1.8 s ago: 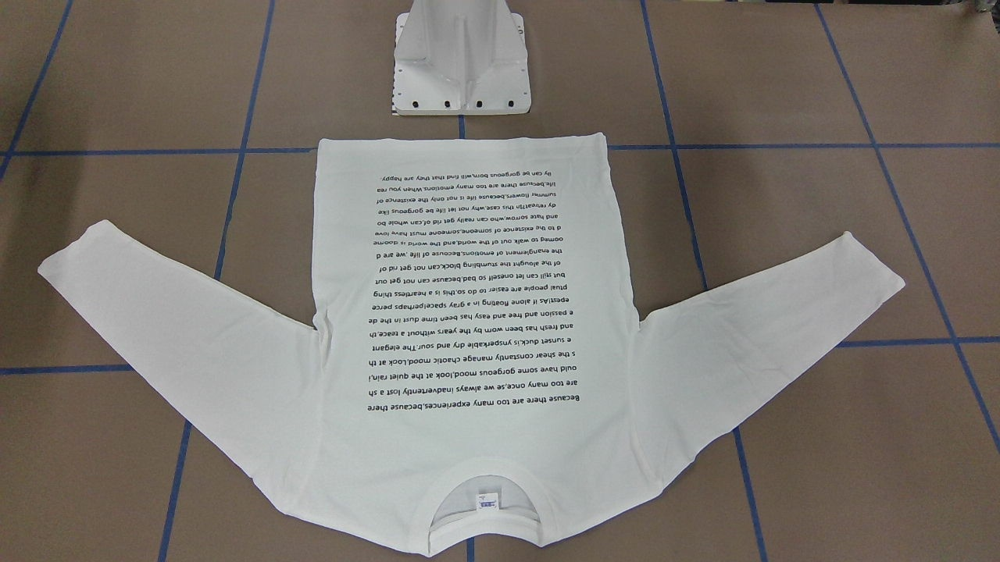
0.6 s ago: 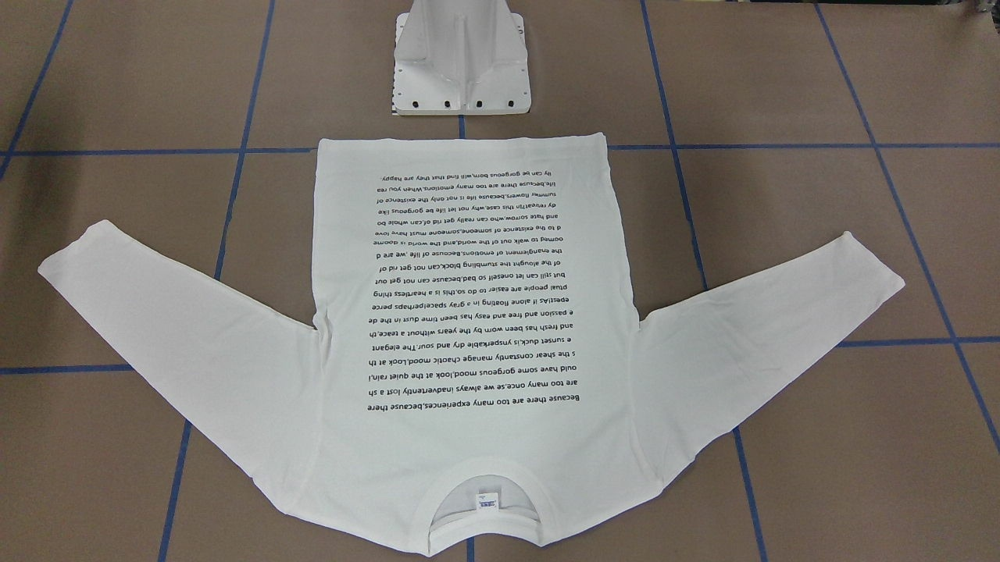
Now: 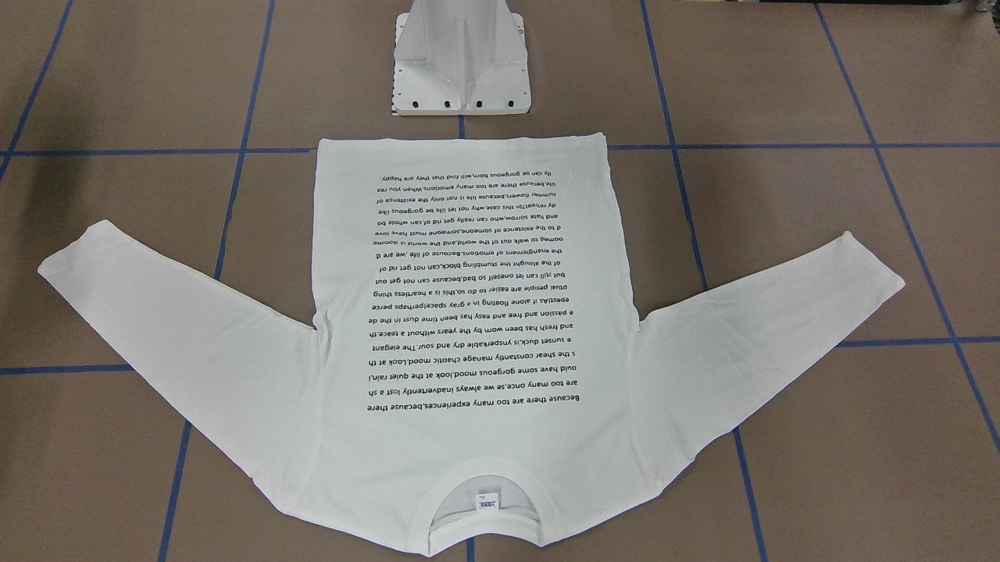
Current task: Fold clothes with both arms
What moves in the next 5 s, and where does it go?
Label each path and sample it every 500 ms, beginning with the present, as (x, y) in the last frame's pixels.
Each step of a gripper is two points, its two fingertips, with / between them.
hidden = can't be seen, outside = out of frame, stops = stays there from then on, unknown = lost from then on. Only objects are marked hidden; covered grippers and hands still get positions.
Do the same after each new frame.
white long-sleeve printed shirt: (470, 343) (470, 343) (470, 343) (470, 343) (470, 343) (470, 344) (469, 344) (470, 345) (482, 346) (494, 347) (504, 348)
robot's right gripper: outside (51, 270)/outside (62, 273)/(12, 276) (57, 272)/(17, 275) (64, 271)/(32, 274) (60, 271)/(44, 273) (56, 270)/(55, 270) (26, 281)/(25, 281) (0, 301)/outside (91, 335)/(89, 335) (286, 372)/(284, 372)

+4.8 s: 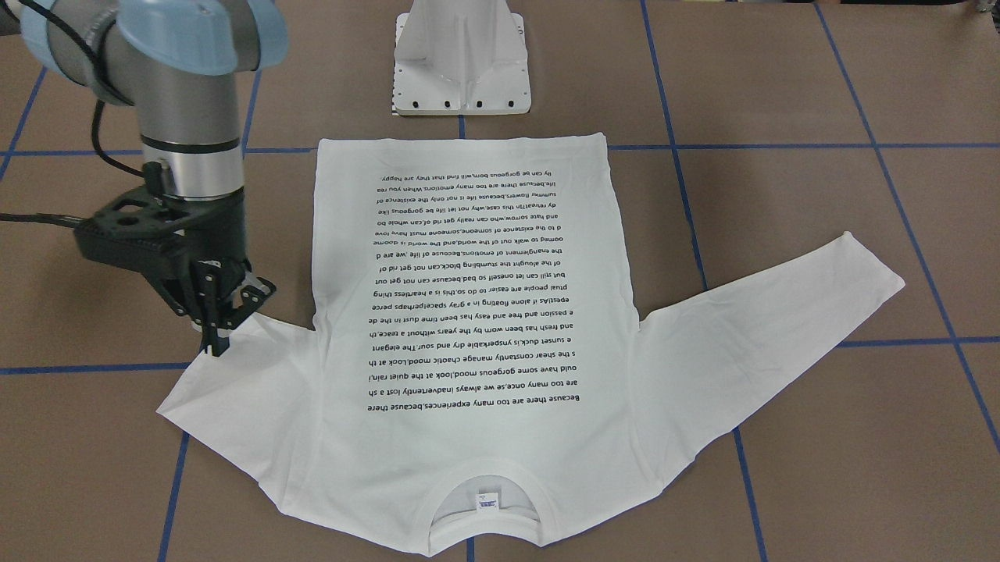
robot's left gripper: outside outside outside outside outside outside outside/(986, 245) (939, 242)/(881, 221) (897, 245)/(846, 225) (870, 244)/(824, 224) (859, 248)/(830, 236)
robot's right gripper: (217, 353)/(216, 352) (374, 383)/(372, 383) (489, 372)/(487, 371) (554, 339)/(552, 339) (608, 323)/(577, 320) (618, 336)/(545, 324) (429, 347)/(351, 342) (218, 287)/(135, 297) (183, 267)/(99, 278) stops

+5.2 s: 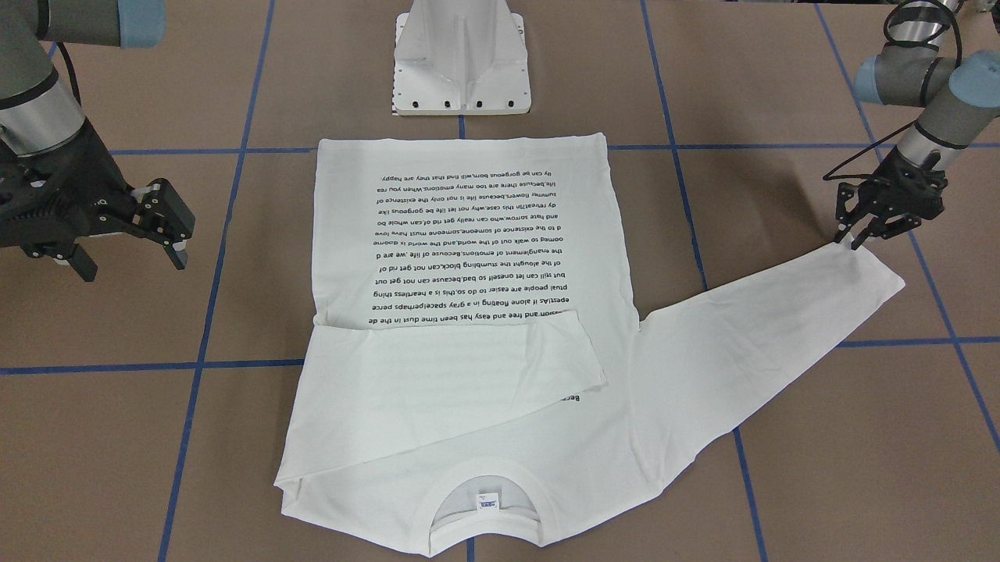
white long-sleeve printed shirt: (520, 345) (520, 345) (517, 346) (510, 347) (499, 347) (488, 348) (482, 348) stops
robot's left gripper: (857, 248)/(831, 237) (842, 244)/(841, 244) (841, 272)/(841, 271) (831, 335)/(830, 335) (763, 384)/(763, 384) (627, 378)/(626, 378) (488, 324)/(488, 324) (415, 279)/(414, 279) (410, 286)/(389, 278) (525, 316)/(467, 288) (742, 361)/(674, 322)
robot's right gripper: (182, 266)/(98, 277) (183, 266)/(99, 277) (183, 266)/(100, 277) (183, 266)/(99, 277) (182, 266)/(98, 277) (182, 267)/(98, 277) (183, 267)/(99, 277) (182, 266)/(98, 278) (184, 269)/(100, 280) (244, 279)/(165, 287) (368, 304)/(297, 303)

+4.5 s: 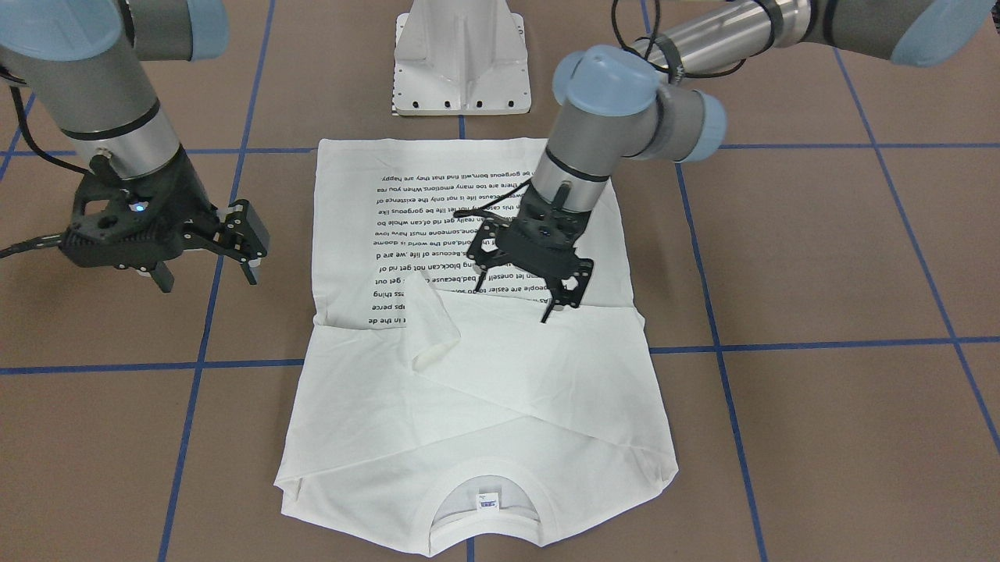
robot's left gripper: (541, 319)/(482, 291) (758, 363)/(689, 324) (821, 368)/(749, 326) (824, 367)/(751, 326) (823, 367)/(751, 326) (824, 367)/(751, 326) (823, 367)/(751, 326) (821, 365)/(748, 325) (799, 327)/(728, 295) (711, 213)/(653, 191) (636, 156)/(587, 146)
robot's right gripper: (253, 280)/(174, 288) (378, 307)/(307, 306) (458, 334)/(396, 324) (469, 346)/(411, 333) (456, 350)/(402, 337) (435, 349)/(381, 336) (383, 342)/(328, 333) (328, 357)/(267, 353) (328, 288)/(259, 291) (321, 178)/(256, 180) (341, 137)/(283, 137)

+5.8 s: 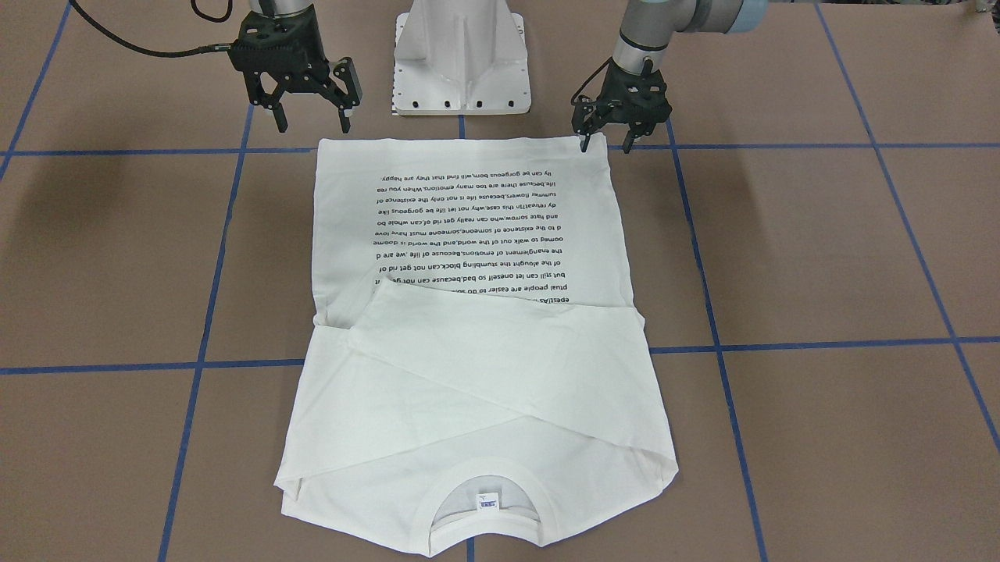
robot's left gripper: (624, 151)/(582, 150) (613, 147)/(587, 146) (609, 143)/(587, 142) (595, 140)/(595, 140) (585, 125)/(585, 125) (578, 113)/(577, 113) stops
robot's right gripper: (345, 133)/(288, 133) (345, 133)/(287, 133) (345, 133)/(287, 133) (345, 133)/(288, 133) (342, 132)/(286, 131) (324, 140)/(275, 141) (329, 146)/(300, 146) (334, 152)/(305, 153) stops

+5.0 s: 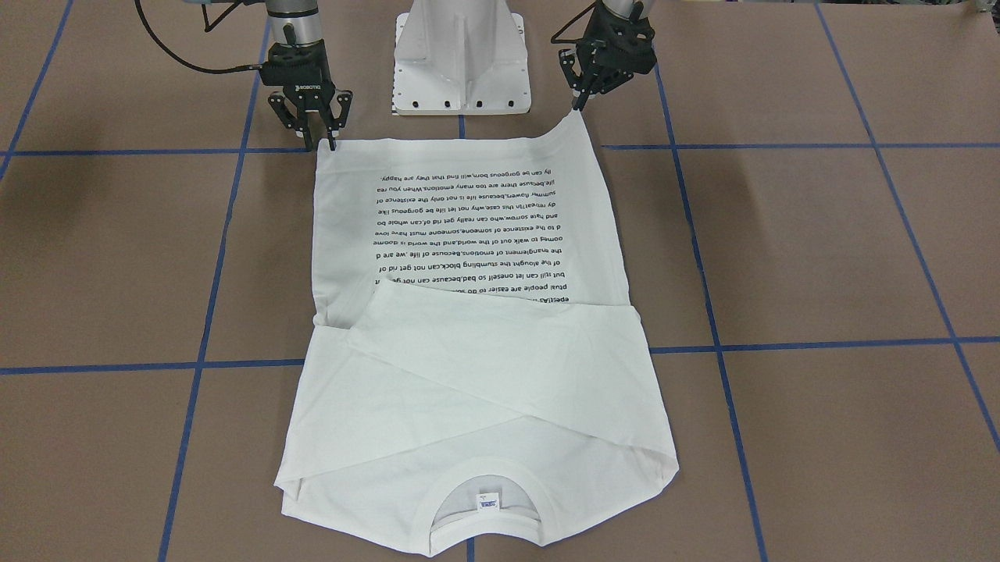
white long-sleeve printed shirt: (475, 343) (475, 343) (475, 343) (475, 343) (471, 318) (460, 259) (459, 270) (460, 301) (466, 327) (468, 340) (467, 340)
robot's left gripper: (576, 110)/(575, 109) (575, 109)/(575, 109) (575, 108)/(575, 108) (575, 108)/(575, 108) (572, 97)/(572, 97) (582, 19)/(581, 19) (593, 81)/(593, 81) (645, 176)/(644, 175) (661, 291)/(660, 291) (657, 376)/(656, 376) (645, 383)/(643, 383)
robot's right gripper: (333, 152)/(312, 152) (333, 151)/(314, 152) (333, 152)/(316, 152) (329, 151)/(328, 151) (326, 124)/(325, 124) (288, 48)/(287, 48) (270, 59)/(268, 59) (256, 139)/(254, 139) (274, 262)/(273, 262) (298, 348)/(297, 348) (299, 372)/(296, 372)

